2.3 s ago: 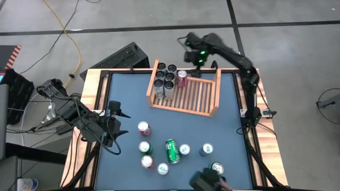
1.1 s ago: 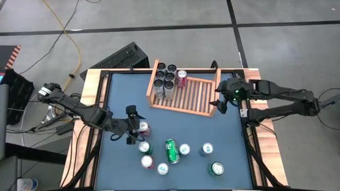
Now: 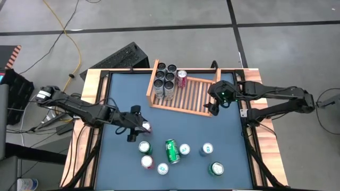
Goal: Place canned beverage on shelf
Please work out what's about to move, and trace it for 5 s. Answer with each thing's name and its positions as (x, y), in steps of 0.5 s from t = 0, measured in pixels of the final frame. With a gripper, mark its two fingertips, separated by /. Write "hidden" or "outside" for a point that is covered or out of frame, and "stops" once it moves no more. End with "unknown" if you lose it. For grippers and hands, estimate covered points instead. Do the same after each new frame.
red soda can: (146, 128) (149, 127) (156, 124) (161, 127) (163, 124) stops
robot's left gripper: (146, 123)/(144, 131) (152, 121)/(149, 129) (157, 119)/(153, 127) (164, 122)/(159, 129) (166, 117)/(161, 126) (166, 115)/(160, 125) (159, 116)/(152, 126) (141, 120)/(134, 133) (138, 123)/(132, 136) stops
robot's right gripper: (203, 105)/(208, 94) (199, 103)/(204, 92) (196, 102)/(200, 91) (195, 102)/(199, 90) (196, 102)/(200, 91) (194, 103)/(197, 91) (179, 114)/(177, 100) (168, 123)/(161, 111) (167, 127)/(160, 116) (164, 126)/(158, 114) (164, 126)/(158, 114)

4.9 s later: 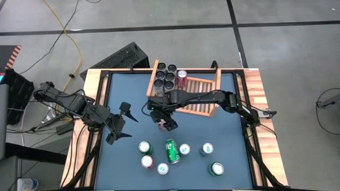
red soda can: (163, 123) (163, 123) (163, 123) (163, 123) (163, 122) (163, 122) (163, 121) (164, 118) (175, 100) (179, 94) (181, 90)
robot's right gripper: (164, 126)/(158, 114) (165, 127)/(160, 116) (165, 127)/(160, 117) (167, 128)/(161, 117) (166, 126)/(160, 115) (164, 126)/(159, 115) (164, 124)/(160, 117) (165, 120)/(163, 112) (175, 102)/(175, 94) (181, 93)/(182, 85) (181, 91)/(182, 83)

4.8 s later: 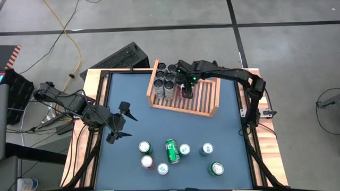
robot's left gripper: (138, 122)/(132, 135) (138, 122)/(132, 135) (138, 121)/(133, 135) (138, 121)/(132, 135) (138, 121)/(132, 135) (138, 121)/(133, 135) (138, 121)/(133, 135) (138, 122)/(132, 135) (138, 122)/(133, 135) (136, 121)/(132, 135) (132, 125)/(128, 139)
robot's right gripper: (182, 91)/(183, 84) (181, 89)/(182, 82) (180, 88)/(181, 81) (179, 88)/(180, 81) (178, 89)/(179, 81) (178, 88)/(179, 79) (179, 87)/(180, 78) (186, 104)/(186, 94) (159, 137)/(157, 123) (149, 152)/(150, 138) (137, 171)/(138, 157)

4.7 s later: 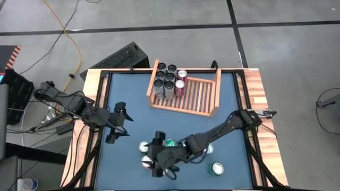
red soda can: (148, 162) hidden hidden hidden hidden hidden hidden hidden hidden (173, 125) (175, 114)
robot's right gripper: (143, 161)/(145, 147) (141, 169)/(143, 156) (145, 170)/(145, 157) (145, 168)/(145, 155) (146, 168)/(146, 156) (147, 167)/(147, 157) (151, 165)/(151, 156) (154, 152)/(154, 143) (161, 141)/(160, 132) (169, 129)/(169, 120) (175, 107)/(176, 100)

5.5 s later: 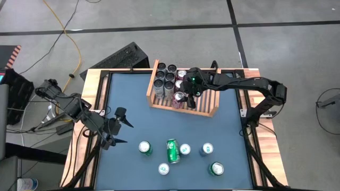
robot's right gripper: (177, 100)/(176, 93) (181, 96)/(179, 89) (180, 95)/(179, 88) (176, 96)/(175, 88) (177, 95)/(176, 88) (177, 95)/(176, 87) (178, 93)/(177, 84) (185, 100)/(185, 92) (180, 109)/(181, 102) (176, 111)/(177, 106) (176, 107)/(176, 102)

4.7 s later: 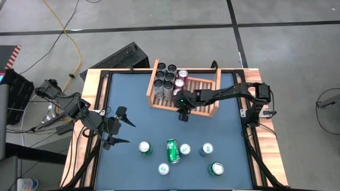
robot's left gripper: (136, 127)/(130, 142) (136, 127)/(130, 142) (160, 125)/(156, 138) (178, 114)/(177, 117) (178, 110)/(178, 110) (178, 105)/(178, 105) (177, 103)/(177, 103) stops
robot's right gripper: (177, 111)/(177, 106) (174, 108)/(175, 103) (179, 101)/(180, 95) (210, 85)/(212, 80) (207, 89)/(209, 85) (206, 92)/(208, 88) (206, 93)/(208, 89) (206, 95)/(208, 91) stops

